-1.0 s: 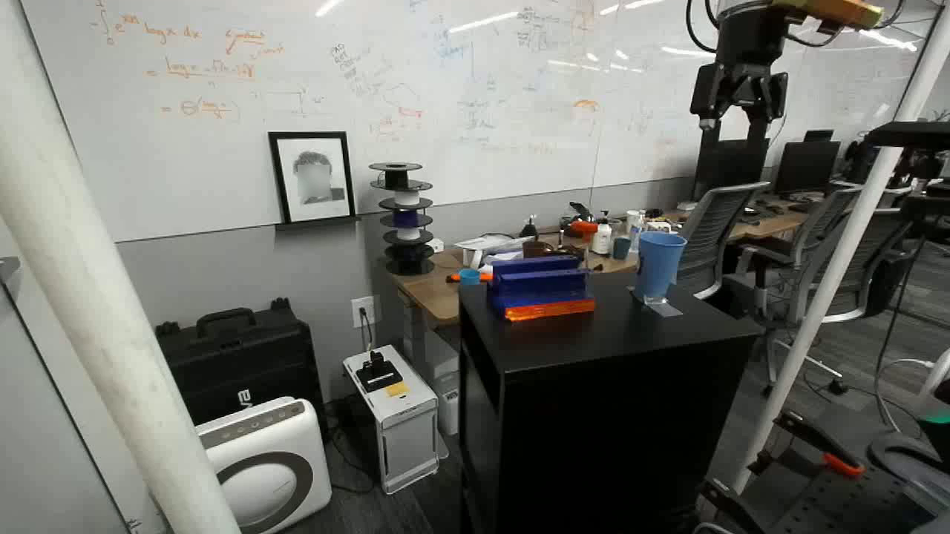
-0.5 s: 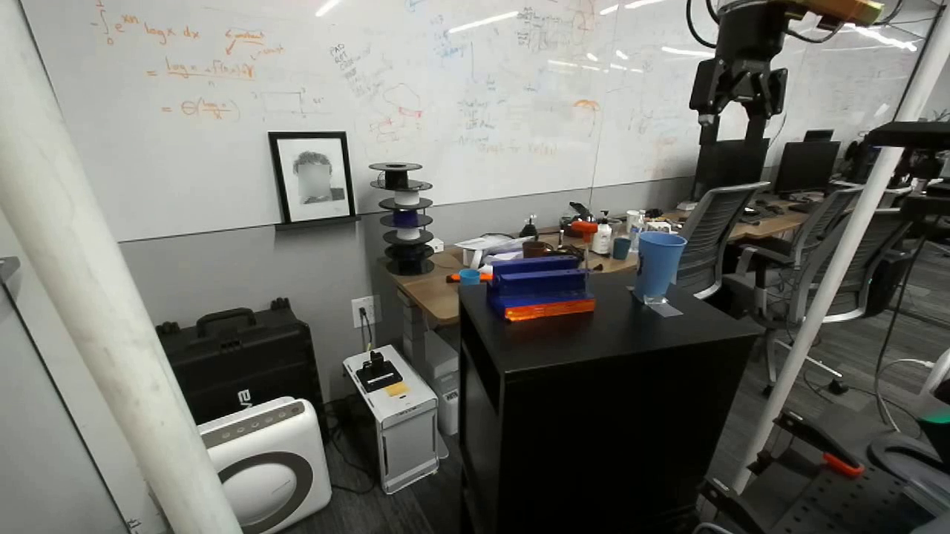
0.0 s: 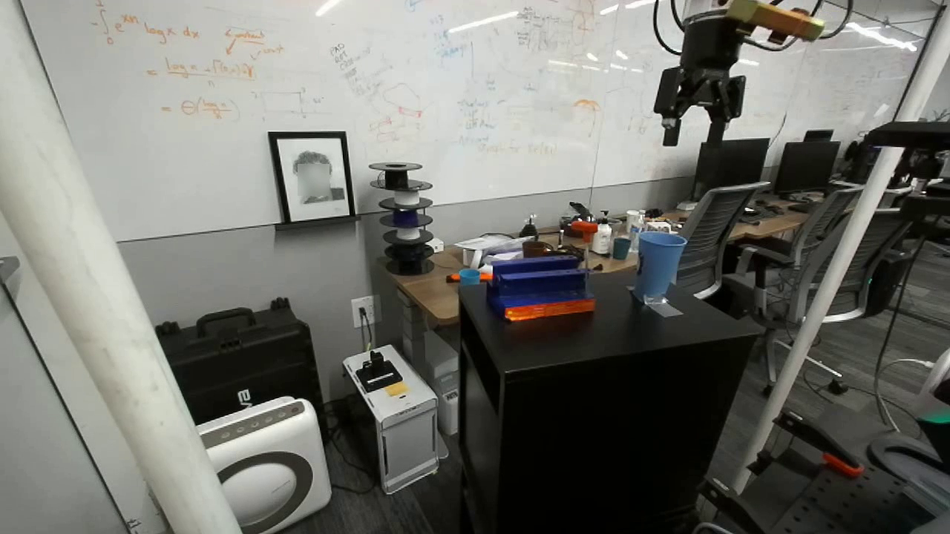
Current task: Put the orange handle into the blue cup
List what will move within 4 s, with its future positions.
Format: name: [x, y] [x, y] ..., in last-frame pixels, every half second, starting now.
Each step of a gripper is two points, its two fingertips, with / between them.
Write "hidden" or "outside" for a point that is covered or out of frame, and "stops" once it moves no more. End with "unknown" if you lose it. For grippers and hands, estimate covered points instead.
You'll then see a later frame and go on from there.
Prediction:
orange T-handle hex key: [585, 242] [585, 242] [585, 242] [585, 242] [588, 241] [602, 214] [637, 180] [676, 172] [665, 223]
gripper: [712, 150]/[672, 149] [658, 177]/[621, 179] [619, 204]/[583, 207] [594, 228]/[562, 231] [586, 237]/[575, 239] [599, 210]/[590, 211] [640, 156]/[631, 157] [680, 159]/[670, 160] [666, 215]/[657, 216]

